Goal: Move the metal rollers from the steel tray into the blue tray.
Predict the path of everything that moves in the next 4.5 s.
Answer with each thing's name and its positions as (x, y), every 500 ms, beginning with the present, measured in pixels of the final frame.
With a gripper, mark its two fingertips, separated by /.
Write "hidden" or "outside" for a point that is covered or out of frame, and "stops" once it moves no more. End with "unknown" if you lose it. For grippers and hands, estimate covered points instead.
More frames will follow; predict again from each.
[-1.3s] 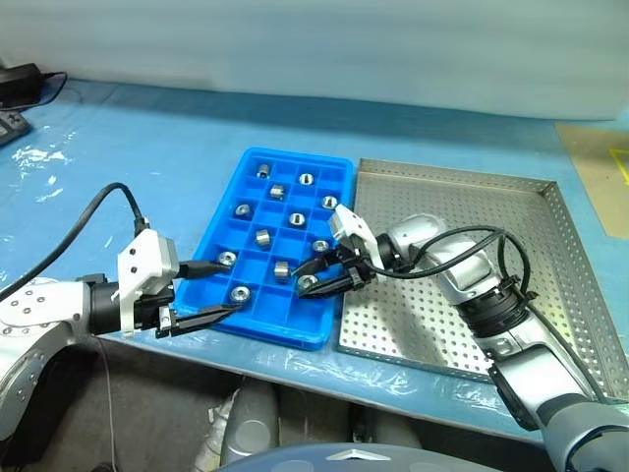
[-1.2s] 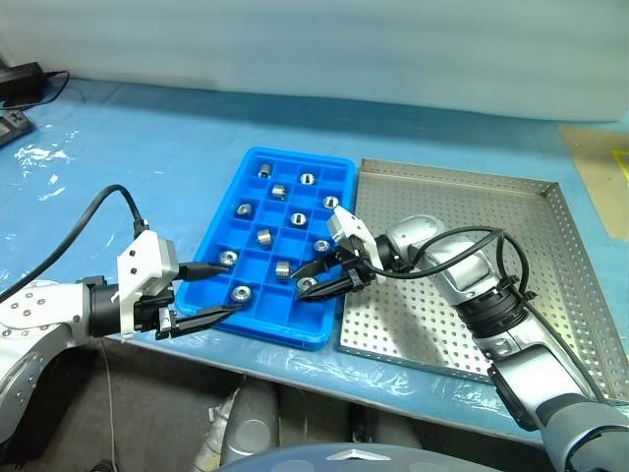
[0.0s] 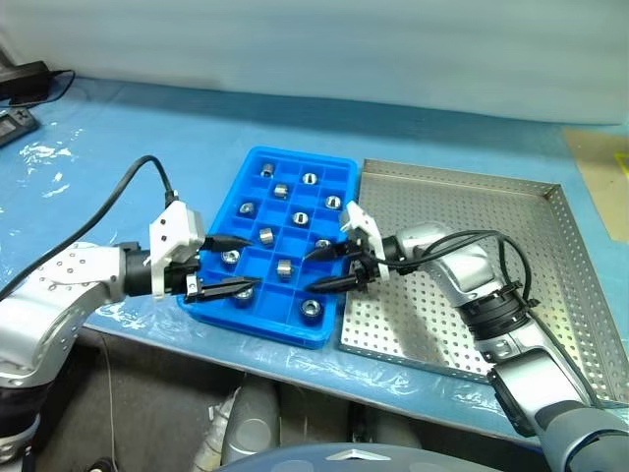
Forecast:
metal roller: (311, 310) (300, 311) (289, 312) (280, 314) stops
left gripper: (253, 243)/(261, 280) (275, 221)/(284, 254) (293, 203)/(305, 231) (309, 189)/(322, 212) (309, 189)/(324, 211) (307, 181)/(326, 206) (304, 169)/(327, 198) (303, 162)/(326, 191) (301, 158)/(324, 187) (290, 165)/(311, 195)
right gripper: (303, 259)/(306, 288) (342, 223)/(332, 246) (382, 201)/(360, 218) (412, 184)/(379, 195) (408, 181)/(384, 189) (409, 179)/(382, 182) (415, 173)/(383, 173) (417, 168)/(385, 167) (415, 164)/(384, 163) (405, 171)/(371, 184)

